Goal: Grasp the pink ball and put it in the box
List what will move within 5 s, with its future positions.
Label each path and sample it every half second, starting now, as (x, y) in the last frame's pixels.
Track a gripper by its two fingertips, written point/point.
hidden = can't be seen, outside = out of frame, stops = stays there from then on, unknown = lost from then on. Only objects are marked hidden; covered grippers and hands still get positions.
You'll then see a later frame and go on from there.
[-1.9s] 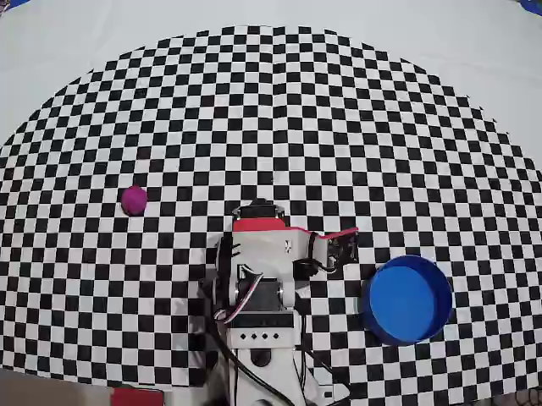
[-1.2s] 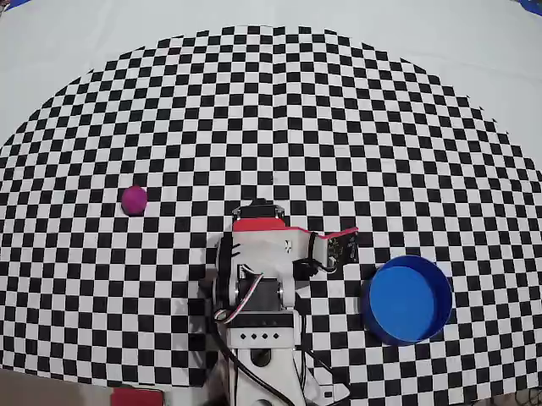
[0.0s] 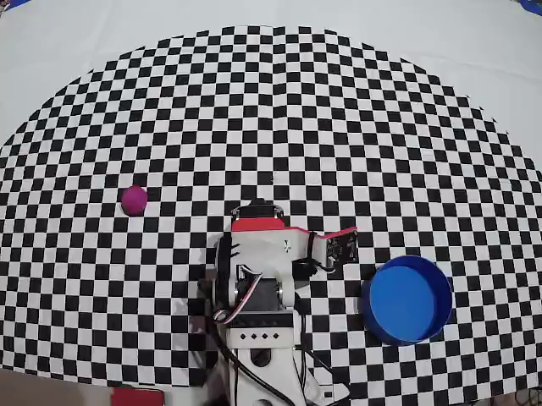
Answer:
gripper: (264, 180)/(264, 180) (264, 180)/(264, 180) (264, 166)/(264, 166) (269, 129)/(269, 129) (268, 105)/(268, 105) (272, 99)/(272, 98) (277, 96)/(276, 96) (277, 95)/(277, 95) (274, 93)/(232, 94) (273, 92)/(230, 93) (254, 89)/(211, 93)

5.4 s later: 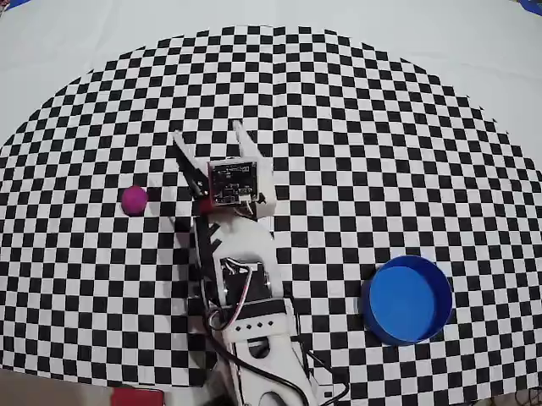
gripper: (226, 98)/(185, 106) (184, 110)/(145, 124) (148, 127)/(112, 146) (132, 140)/(98, 161) (126, 146)/(93, 168) (127, 152)/(96, 174) (132, 160)/(102, 181) (139, 160)/(109, 180) (137, 157)/(108, 177) (144, 160)/(115, 178) (145, 162)/(117, 180)

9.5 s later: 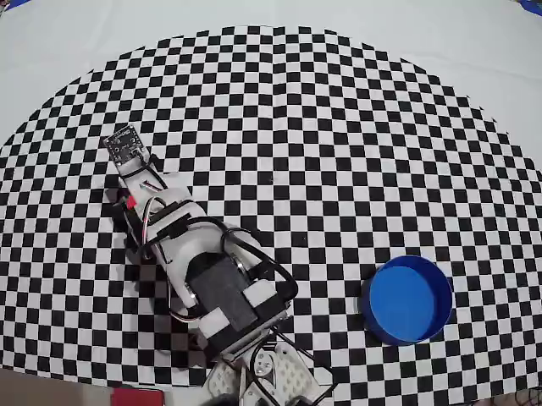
gripper: (139, 161)/(113, 179) (138, 163)/(113, 181) (139, 164)/(117, 180) (139, 165)/(127, 173) (134, 155)/(121, 163) (134, 136)/(120, 145) (151, 111)/(136, 119) (187, 103)/(169, 109) (237, 93)/(219, 96) (302, 96)/(283, 95) (367, 107)/(348, 102)

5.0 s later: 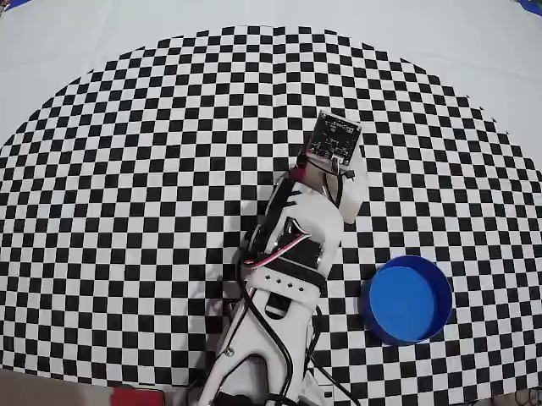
pink ball: hidden hidden (434, 196) (444, 212) (459, 236) (466, 252) (462, 260) (452, 269) (446, 274) hidden hidden
gripper: (367, 107)/(348, 102) (413, 129)/(395, 121) (460, 163)/(445, 151) (486, 197)/(472, 182) (502, 223)/(490, 207) (509, 240)/(499, 223) (503, 250)/(493, 233) (494, 258)/(484, 241) (486, 268)/(477, 251) (476, 275)/(467, 259) (470, 279)/(461, 263)

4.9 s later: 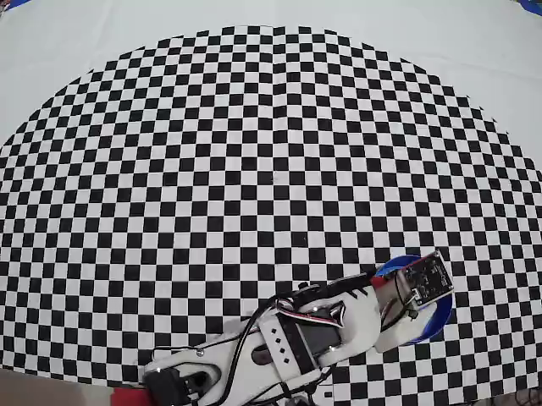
gripper: (470, 279)/(461, 262) (466, 281)/(457, 265) (466, 282)/(457, 266) (466, 281)/(450, 252) (479, 254)/(463, 221) (452, 167)/(450, 163) (323, 111)/(323, 111) (255, 146)/(255, 146) (277, 169)/(277, 169) (278, 178)/(278, 178) (279, 178)/(279, 178)

